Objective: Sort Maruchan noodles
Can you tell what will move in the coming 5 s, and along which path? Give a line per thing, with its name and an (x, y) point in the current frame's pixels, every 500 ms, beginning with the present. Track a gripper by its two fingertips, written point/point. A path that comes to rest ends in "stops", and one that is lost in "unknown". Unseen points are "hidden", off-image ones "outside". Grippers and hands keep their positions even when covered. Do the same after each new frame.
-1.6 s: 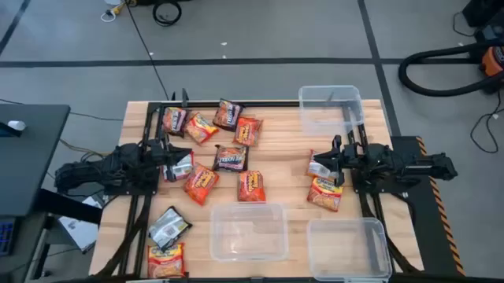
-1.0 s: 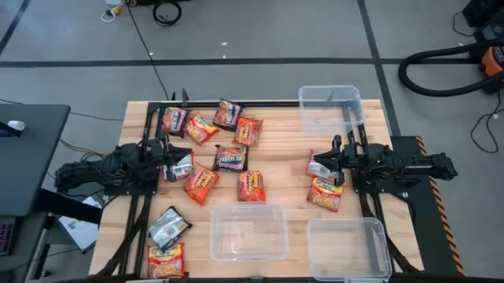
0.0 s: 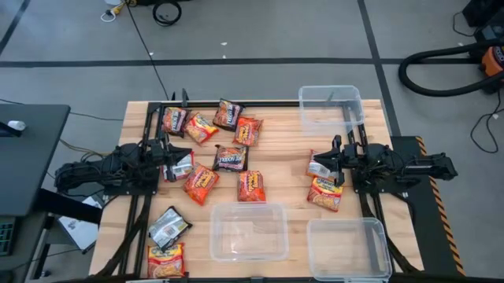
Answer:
orange noodle packet with white back label: (321, 166) (321, 166) (321, 166) (321, 166) (321, 166) (321, 166) (322, 166) (323, 167) (316, 168) (297, 168) (288, 177)
robot's left gripper: (193, 150)/(193, 150) (193, 150)/(193, 150) (193, 150)/(193, 150) (193, 149)/(193, 150) (193, 149)/(193, 149) (193, 149)/(193, 149) (192, 148)/(192, 148) (192, 148)/(192, 148) (192, 148)/(192, 148) (193, 157)/(193, 157) (192, 163)/(192, 164)
robot's right gripper: (313, 158)/(313, 156) (313, 158)/(313, 156) (313, 158)/(313, 156) (314, 154)/(314, 152) (314, 157)/(314, 155) (303, 174)/(303, 174) (312, 173)/(316, 164) (312, 172)/(316, 165) (303, 165)/(303, 165) (291, 163)/(291, 163) (289, 179)/(289, 179)

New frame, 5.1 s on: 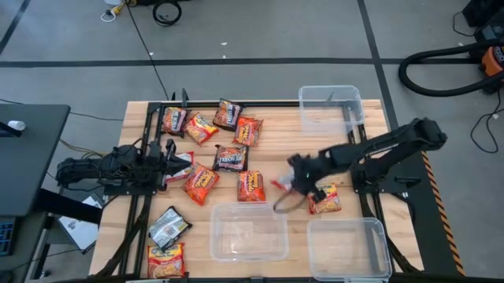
orange noodle packet with white back label: (287, 179) (298, 176) (310, 173) (308, 165) (301, 157) (287, 160) (272, 167) (266, 176) (266, 180) (264, 176) (257, 181)
yellow noodle packet: (324, 198) (329, 198) (334, 199) stops
robot's left gripper: (193, 164)/(192, 165) (193, 162)/(193, 163) (193, 158)/(193, 158) (193, 159)/(193, 160) (185, 166)/(184, 167) (192, 160)/(190, 167) (234, 177)/(232, 190) (254, 175)/(249, 178) (266, 180)/(260, 181) (264, 180)/(260, 181) (260, 181)/(259, 182)
robot's right gripper: (295, 188)/(295, 187) (317, 181)/(314, 178) (302, 167)/(308, 159) (305, 170)/(309, 164) (295, 158)/(295, 157) (263, 154)/(263, 154) (262, 163)/(262, 163) (264, 177)/(264, 177) (263, 174)/(263, 174) (261, 174)/(261, 174) (266, 166)/(266, 160)

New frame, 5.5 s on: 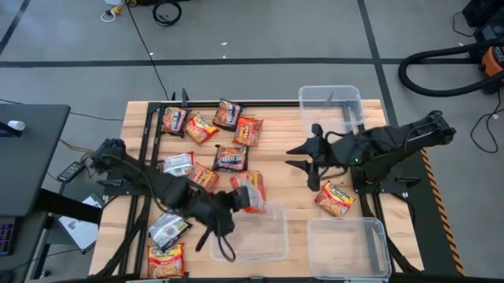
orange noodle packet with white back label: (248, 193) (237, 213) (233, 225) (234, 220) (238, 218) (235, 216) (231, 215) stops
clear plastic container: (249, 231) (248, 229) (247, 226) (247, 224) (248, 222) stops
robot's left gripper: (245, 203)/(243, 204) (234, 226)/(231, 226) (235, 232)/(233, 232) (237, 226)/(235, 226) (236, 228)/(234, 227) (230, 222)/(228, 222) (229, 222)/(227, 222) (227, 231)/(224, 230) (230, 232)/(225, 231) (228, 229)/(225, 229) (232, 225)/(232, 225)
robot's right gripper: (286, 162)/(287, 153) (282, 179)/(284, 170) (277, 191)/(279, 182) (279, 194)/(280, 186) (282, 197)/(283, 188) (277, 211)/(277, 203) (278, 225)/(278, 217) (280, 210)/(281, 202) stops

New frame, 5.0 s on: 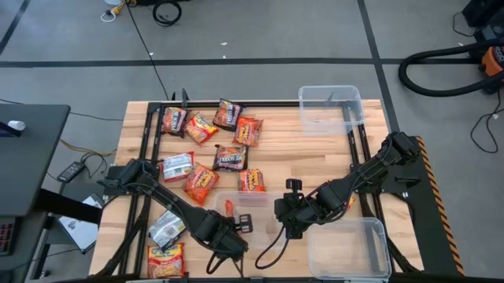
robot's left gripper: (232, 225)/(232, 225) (235, 228)/(235, 228) (229, 227)/(228, 227) (231, 226)/(225, 227) (232, 225)/(226, 228) (241, 176)/(239, 181) (256, 156)/(257, 162) (263, 155)/(270, 164) (259, 165)/(268, 170) (257, 167)/(265, 171) (258, 163)/(258, 163)
robot's right gripper: (279, 213)/(279, 204) (280, 215)/(280, 207) (280, 215)/(280, 207) (280, 215)/(280, 207) (280, 216)/(280, 207) (281, 200)/(282, 191) (299, 190)/(300, 182) (306, 194)/(307, 186) (308, 201)/(308, 193) (310, 208)/(309, 200) (310, 208)/(309, 200)

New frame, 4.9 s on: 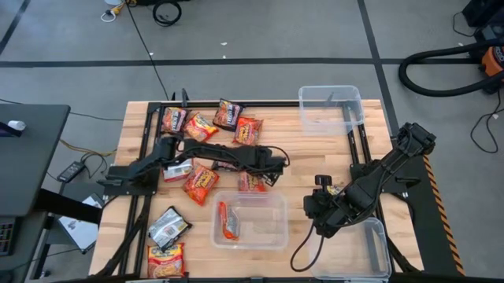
orange noodle packet: (251, 183) (258, 171) (256, 177) (256, 177) (257, 176) (257, 176) (257, 177) (257, 177) (255, 177) (256, 176) (261, 173)
robot's left gripper: (258, 167)/(259, 167) (257, 153)/(258, 155) (269, 161)/(274, 169) (262, 163)/(267, 171) (263, 167)/(268, 174) (262, 156)/(264, 165) (267, 167)/(261, 174) (269, 165)/(263, 173) (262, 167)/(255, 175) (258, 171)/(258, 171) (263, 168)/(263, 169)
robot's right gripper: (309, 208)/(309, 200) (314, 215)/(313, 206) (312, 212)/(312, 204) (311, 213)/(311, 205) (312, 214)/(312, 206) (311, 213)/(311, 205) (308, 211)/(308, 203) (303, 209)/(304, 202) (301, 209)/(303, 202) (306, 200)/(307, 192) (322, 182)/(325, 174)

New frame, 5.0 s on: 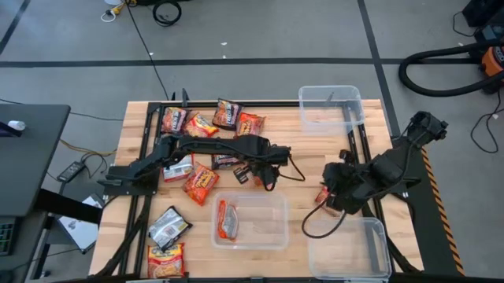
orange noodle packet with white back label: (227, 220) (228, 221) (228, 221) (227, 221) (221, 217) (214, 215) (212, 214) (216, 214) (222, 214) stops
orange noodle packet: (261, 172) (268, 185) (262, 219) (255, 225) (243, 216) (235, 209) (243, 207) (255, 208) (262, 211) (262, 214) (264, 215)
clear plastic container: (250, 220) (250, 222) (251, 226) (250, 224) (245, 217) (238, 212) (234, 210) (237, 210) (242, 210) stops
robot's left gripper: (262, 169)/(262, 169) (264, 187)/(264, 187) (259, 214)/(259, 214) (256, 218)/(256, 218) (238, 216)/(238, 216) (224, 212)/(224, 212) (246, 210)/(246, 210) (264, 209)/(264, 209) (261, 209)/(261, 209) (261, 210)/(261, 210) (266, 207)/(266, 207)
robot's right gripper: (321, 182)/(324, 175) (328, 186)/(331, 179) (323, 194)/(326, 187) (319, 198)/(321, 191) (317, 197)/(320, 190) (313, 196)/(315, 189) (308, 199)/(310, 191) (275, 209)/(275, 201) (276, 211)/(276, 203) (288, 214)/(288, 206) (285, 208)/(286, 200)

